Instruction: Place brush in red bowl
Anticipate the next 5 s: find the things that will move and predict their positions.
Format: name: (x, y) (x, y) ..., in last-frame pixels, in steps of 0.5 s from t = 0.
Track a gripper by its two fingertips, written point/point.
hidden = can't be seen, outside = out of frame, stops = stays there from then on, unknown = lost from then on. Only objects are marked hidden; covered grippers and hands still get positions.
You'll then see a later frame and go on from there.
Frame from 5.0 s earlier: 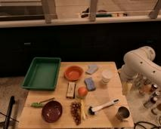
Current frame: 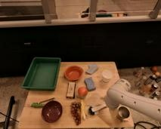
robot's right gripper: (112, 118)/(101, 101) (112, 119)/(101, 101) (111, 119)/(100, 102) (111, 119)/(100, 102) (111, 119)/(99, 102) (111, 118)/(99, 102) (110, 118)/(99, 102) (110, 118)/(98, 102) (109, 117)/(98, 102) (109, 118)/(100, 101) (107, 117)/(100, 103)

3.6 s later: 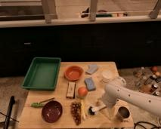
white dish brush with black bristles: (103, 106) (103, 106) (103, 106) (103, 106) (103, 105) (101, 102) (99, 98) (97, 95) (95, 91) (93, 88) (91, 84)
robot's right gripper: (110, 118)/(98, 102) (109, 117)/(98, 102) (109, 119)/(100, 101) (107, 116)/(101, 104) (104, 111)/(103, 109) (103, 108)/(102, 107) (103, 106)/(102, 105) (105, 103)/(104, 102) (102, 97)/(101, 96) (99, 92)/(98, 91) (95, 88)/(95, 87)

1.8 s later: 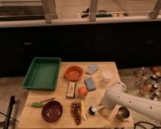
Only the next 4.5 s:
white dish brush with black bristles: (103, 106) (101, 103) (99, 99) (97, 96) (95, 92) (93, 89) (91, 85) (89, 82) (87, 78) (85, 75)
robot's right gripper: (105, 113)/(102, 107) (103, 109)/(103, 108) (102, 107)/(102, 105) (104, 104)/(103, 103) (104, 101)/(103, 100) (100, 95)/(99, 94) (97, 89)/(96, 88) (93, 85)/(92, 84) (89, 80)/(89, 79) (86, 77)/(85, 76)

